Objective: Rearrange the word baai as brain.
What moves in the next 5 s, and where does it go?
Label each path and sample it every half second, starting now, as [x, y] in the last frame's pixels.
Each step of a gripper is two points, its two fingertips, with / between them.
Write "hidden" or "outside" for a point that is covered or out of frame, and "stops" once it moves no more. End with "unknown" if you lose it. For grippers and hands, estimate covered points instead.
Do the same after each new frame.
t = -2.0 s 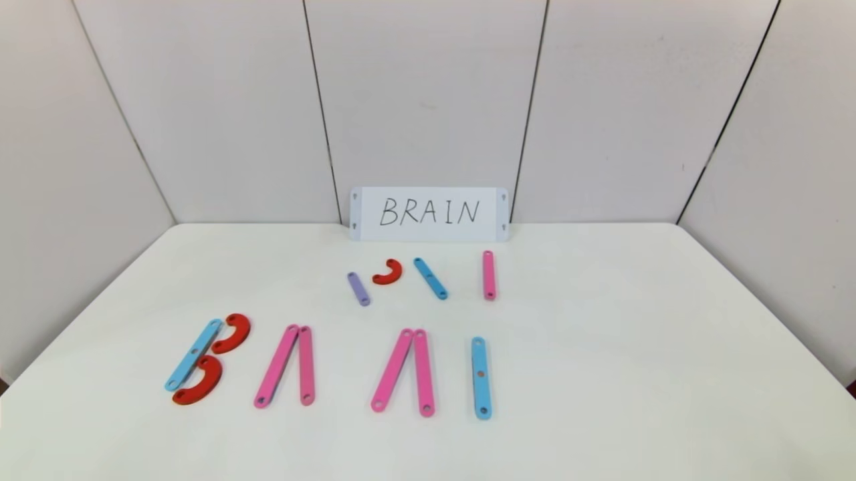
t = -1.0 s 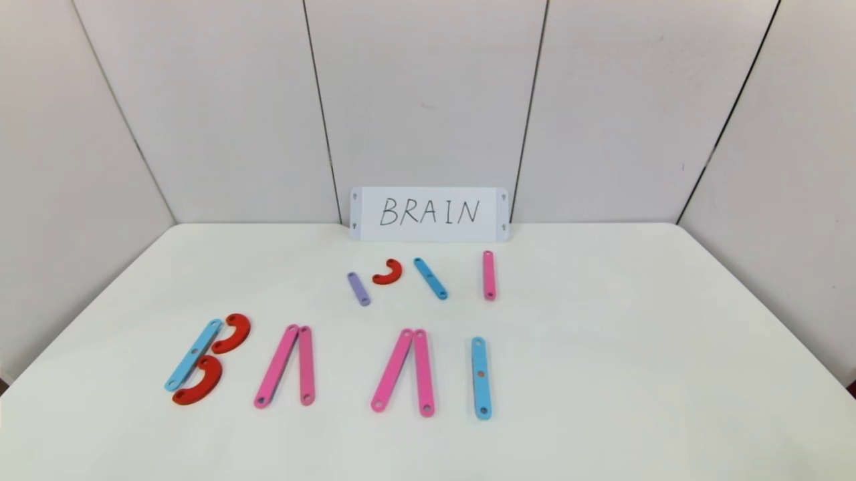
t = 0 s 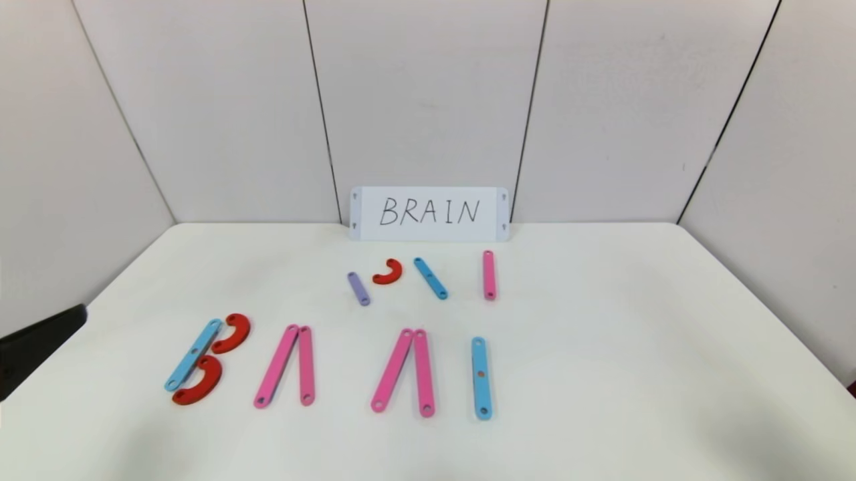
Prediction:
thick long pink bar: [276, 366] [276, 366] [276, 366] [276, 366] [276, 366] [276, 366] [276, 366] [266, 365] [261, 361] [258, 327] [257, 280]
robot's left gripper: outside/[87, 311] [116, 302]/[190, 316] [187, 331]/[249, 350] [214, 349]/[272, 365] [228, 355]/[287, 368] [229, 357]/[288, 369] [231, 361]/[290, 372] [247, 365]/[276, 370] [257, 367]/[266, 368] [257, 333]/[266, 334] [252, 274]/[261, 275]
robot's right gripper: outside [725, 262]/[788, 257] [646, 287]/[701, 279] [622, 308]/[676, 298] [620, 313]/[672, 302] stops

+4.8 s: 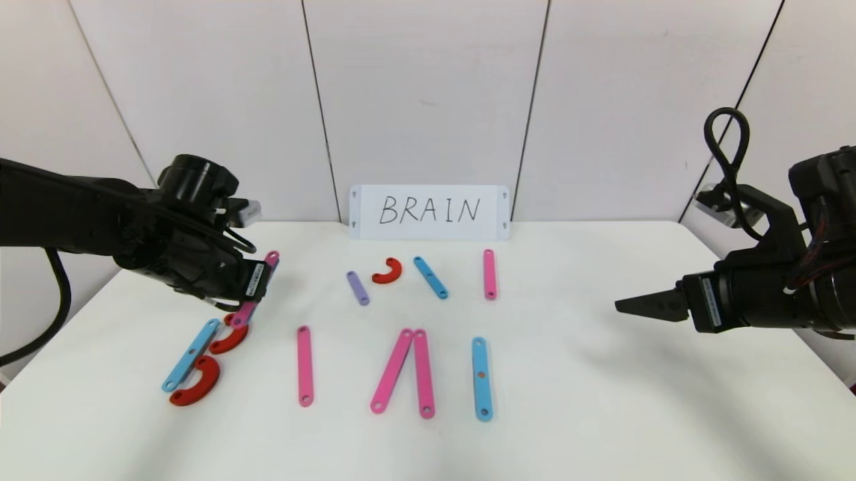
thick long pink bar: [255, 290] [258, 266] [260, 263] [261, 270] [262, 277] [262, 277] [262, 277] [262, 277] hidden hidden hidden
robot's left gripper: [251, 292]/[260, 294] [257, 257]/[264, 258] [256, 274]/[262, 276] [256, 274]/[268, 278] [241, 263]/[281, 274] [231, 264]/[287, 263] [227, 307]/[294, 301] [242, 332]/[308, 325] [266, 343]/[329, 337] [265, 356]/[329, 351] [282, 361]/[314, 359]

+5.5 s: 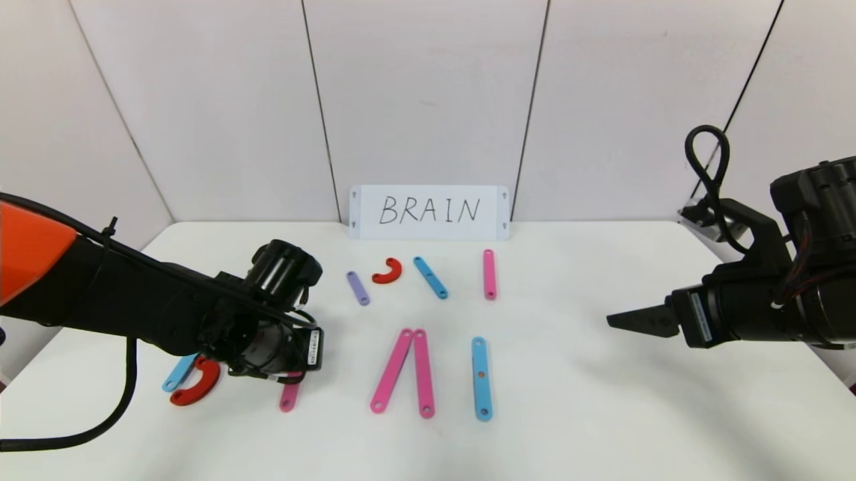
thin long pink bar: [297, 370] [300, 348] [318, 303] [346, 278] [376, 273] [401, 274] [405, 277] [406, 276] [404, 276] [407, 277] [417, 278]
robot's left gripper: [294, 361]/[303, 361] [296, 342]/[305, 341] [311, 282]/[320, 283] [348, 269]/[355, 270] [377, 263]/[384, 264] [403, 264]/[409, 264] [405, 267]/[411, 268] [406, 270]/[412, 271] [402, 269]/[409, 270] [406, 271]/[413, 272] [419, 272]/[425, 273]

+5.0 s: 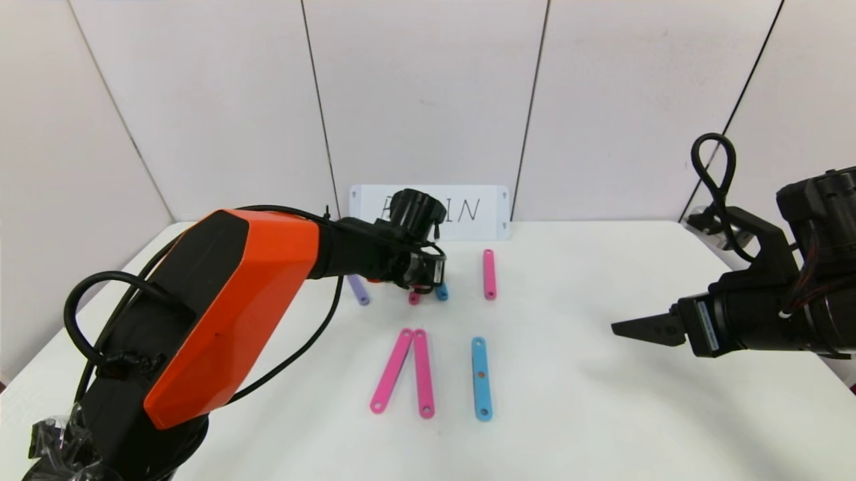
robot's left gripper: [419, 272]/[425, 273] [424, 275]/[431, 276] [429, 273]/[435, 274] [413, 261]/[420, 262] [410, 275]/[417, 276] [412, 271]/[424, 272] [397, 271]/[441, 274] [400, 272]/[449, 274] [407, 276]/[456, 276] [413, 272]/[463, 270] [387, 256]/[439, 256]
robot's right gripper: [619, 339]/[671, 325] [622, 337]/[674, 324] [620, 327]/[672, 315] [620, 327]/[672, 315] [620, 327]/[673, 315] [620, 327]/[673, 316] [620, 328]/[672, 316] [621, 327]/[674, 316] stops

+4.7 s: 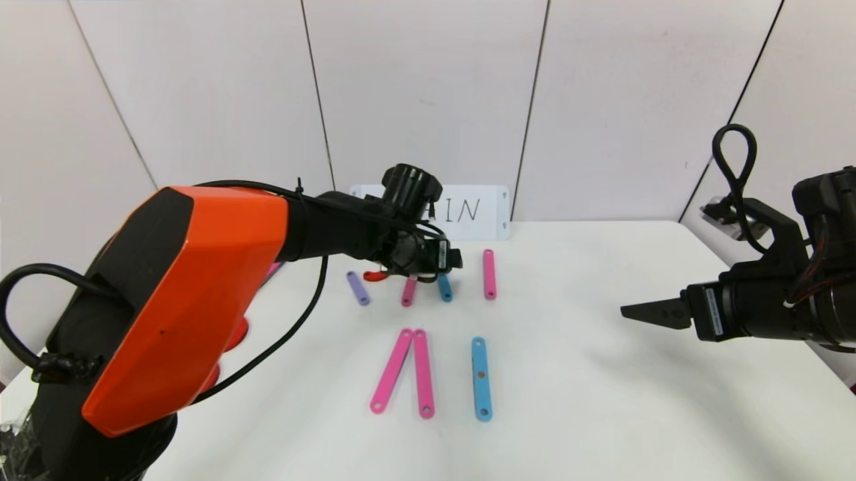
thick long pink bar: [262, 277] [262, 277] [262, 277] [262, 277] [262, 277] [262, 277] [263, 276] [262, 273] [255, 280] [244, 318] [259, 344]
robot's left gripper: [408, 267]/[459, 265] [358, 244]/[412, 246] [287, 233]/[338, 244] [243, 246]/[295, 251] [233, 262]/[283, 265] [238, 272]/[284, 273] [256, 276]/[272, 276] [260, 276]/[267, 276] [253, 273]/[261, 272] [241, 314]/[251, 314] [259, 348]/[268, 348]
robot's right gripper: [627, 322]/[680, 313] [625, 325]/[678, 315] [619, 328]/[671, 318] [617, 331]/[669, 321] [617, 332]/[669, 322] [618, 333]/[670, 323] [617, 335]/[669, 324] [618, 335]/[669, 324] [617, 337]/[668, 325] [615, 340]/[666, 328] [613, 344]/[664, 331]

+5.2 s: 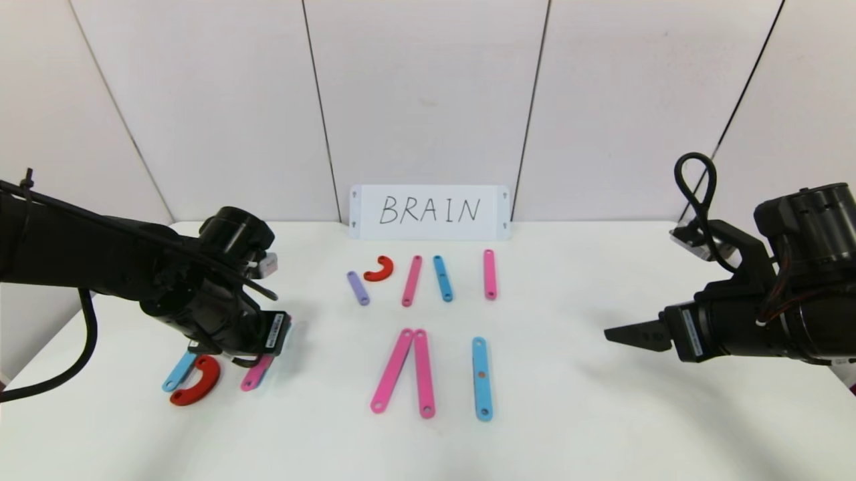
robot's left gripper: [263, 351]/[273, 351] [270, 348]/[279, 348] [271, 352]/[281, 352] [257, 355]/[301, 356] [253, 348]/[315, 348] [270, 294]/[329, 297] [297, 266]/[350, 275] [319, 253]/[368, 261] [341, 258]/[386, 270] [352, 261]/[396, 273] [357, 263]/[396, 273]

